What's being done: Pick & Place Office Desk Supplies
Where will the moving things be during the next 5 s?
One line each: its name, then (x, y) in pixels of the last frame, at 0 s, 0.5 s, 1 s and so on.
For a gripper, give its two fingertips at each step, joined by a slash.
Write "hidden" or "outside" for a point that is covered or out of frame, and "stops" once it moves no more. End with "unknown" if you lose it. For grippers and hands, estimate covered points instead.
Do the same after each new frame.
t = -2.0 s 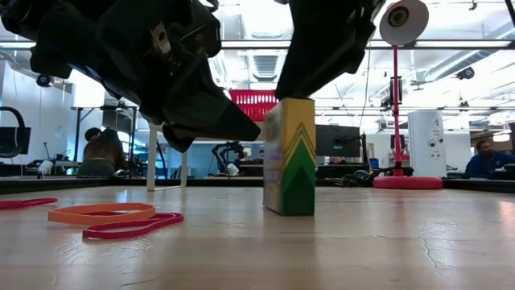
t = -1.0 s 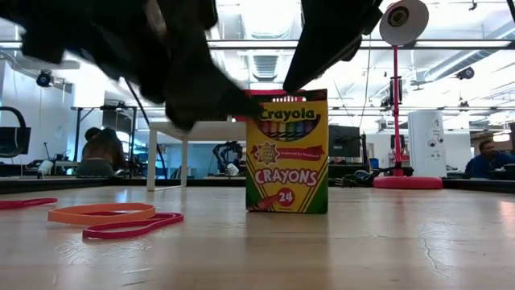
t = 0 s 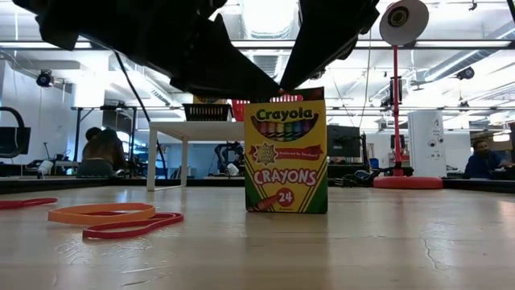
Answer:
yellow Crayola crayon box: (286, 155) (271, 127) (256, 99) (223, 47) (216, 64) (210, 75) (215, 82) (215, 83) (213, 91) (212, 98) (211, 99)
robot's left gripper: (271, 97)/(277, 92) (273, 105)/(274, 104) (254, 46)/(254, 46) (219, 11)/(219, 11) (215, 35)/(215, 35) (209, 50)/(209, 50) (216, 60)/(216, 60) (217, 54)/(217, 54) (216, 66)/(216, 66) (211, 76)/(211, 77) (200, 53)/(206, 55)
robot's right gripper: (286, 88)/(286, 88) (285, 85)/(285, 85) (322, 12)/(322, 12) (342, 27)/(342, 27) stops

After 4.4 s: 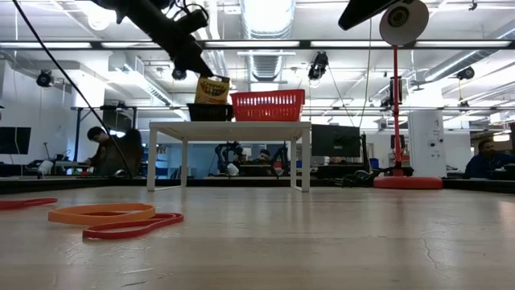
black rubber band: hidden hidden hidden hidden hidden (426, 96) (291, 44) (273, 85) hidden hidden hidden
robot's left gripper: (212, 75)/(212, 75) (202, 62)/(206, 65) (204, 23)/(205, 19) (182, 17)/(176, 10) (188, 67)/(183, 64) (203, 45)/(205, 39) (194, 42)/(199, 40) (190, 72)/(197, 73) (190, 94)/(194, 92) (176, 115)/(168, 111) (130, 186)/(98, 182)
robot's right gripper: (342, 29)/(342, 29) (342, 28)/(342, 28) (338, 90)/(338, 90) outside outside (477, 161)/(473, 161) (296, 40)/(297, 40) (275, 94)/(276, 94) (266, 103)/(271, 105) (272, 53)/(272, 61) (296, 56)/(293, 66)

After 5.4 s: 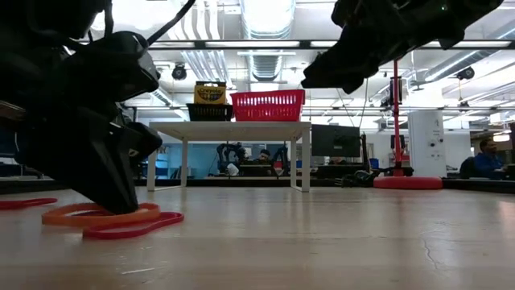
orange rubber band: (101, 214) (102, 214) (106, 212) (136, 173) (219, 85) (247, 82) hidden hidden hidden hidden hidden
robot's left gripper: (126, 214)/(119, 214) (161, 117)/(161, 117) (139, 196)/(120, 191) (143, 181)/(142, 181) (244, 71)/(244, 71) (256, 73)/(256, 73) (259, 88)/(262, 87) (251, 37)/(253, 34) (151, 85)/(146, 82) (32, 176)/(17, 168) (11, 212)/outside
robot's right gripper: (305, 75)/(303, 85) (298, 75)/(296, 84) (297, 84)/(295, 92) (297, 83)/(295, 92) (303, 89)/(304, 93) (315, 77)/(317, 78) (315, 79)/(317, 79) (315, 80)/(317, 81) (313, 71)/(316, 74) stops

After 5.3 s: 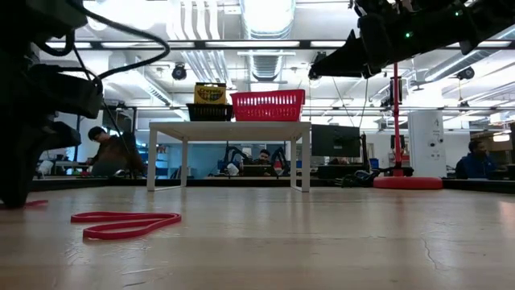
red rubber band: (16, 205) (56, 173) (164, 105) (232, 58) hidden hidden hidden hidden hidden hidden hidden
red rubber band: (127, 224) (127, 224) (127, 224) (127, 224) (127, 224) (127, 224) (127, 224) (127, 224) (127, 224) (147, 214) (229, 122)
robot's left gripper: (12, 206)/(11, 206) (45, 148)/(45, 148) (206, 57)/(206, 56) (260, 25)/(260, 25) (273, 67)/(274, 67) (262, 64)/(268, 63) (253, 58)/(253, 57) (172, 113)/(171, 114) (59, 149)/(54, 150) (20, 142)/(8, 137) (32, 127)/(21, 120)
robot's right gripper: (312, 70)/(315, 73) (313, 72)/(316, 75) (316, 75)/(318, 78) (317, 78)/(319, 81) (317, 77)/(319, 80) (317, 77)/(319, 80) (319, 83)/(315, 90) (247, 138)/(238, 147) (142, 208)/(148, 205) (172, 209)/(173, 209) (218, 73)/(218, 73)

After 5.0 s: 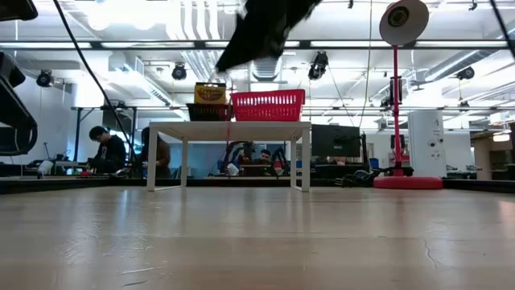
red rubber band: (229, 122) (262, 89) (264, 97) (264, 100) stops
robot's left gripper: (32, 127)/(21, 120) (39, 118)/(28, 109) (39, 118)/(28, 109) (21, 144)/(7, 132) (19, 143)/(5, 129) stops
robot's right gripper: (218, 73)/(218, 73) (262, 57)/(262, 57) (268, 77)/(268, 77) (273, 69)/(273, 69) (281, 103)/(281, 103) (267, 90)/(267, 90) (259, 75)/(259, 75) (259, 63)/(262, 65) (265, 84)/(270, 86) (268, 87)/(269, 87) (264, 70)/(264, 70)

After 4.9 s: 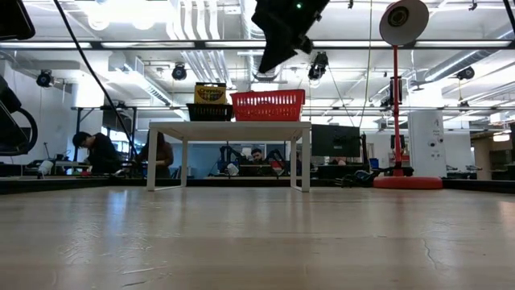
black rubber band: hidden hidden hidden hidden hidden hidden (186, 74) (269, 74) (277, 91) stops
robot's left gripper: (18, 141)/(3, 128) (15, 143)/outside outside outside outside outside (263, 25)/(263, 25) (277, 67)/(278, 66) (265, 87)/(269, 83) (237, 77)/(239, 71) (223, 48)/(223, 39)
robot's right gripper: (262, 74)/(262, 74) (273, 78)/(276, 78) (268, 33)/(273, 37) (286, 53)/(288, 58) (298, 79)/(301, 82) (324, 65)/(323, 69) (402, 137)/(399, 137) (365, 106)/(367, 102) (365, 99)/(365, 97) (388, 92)/(384, 94) (405, 70)/(403, 72)

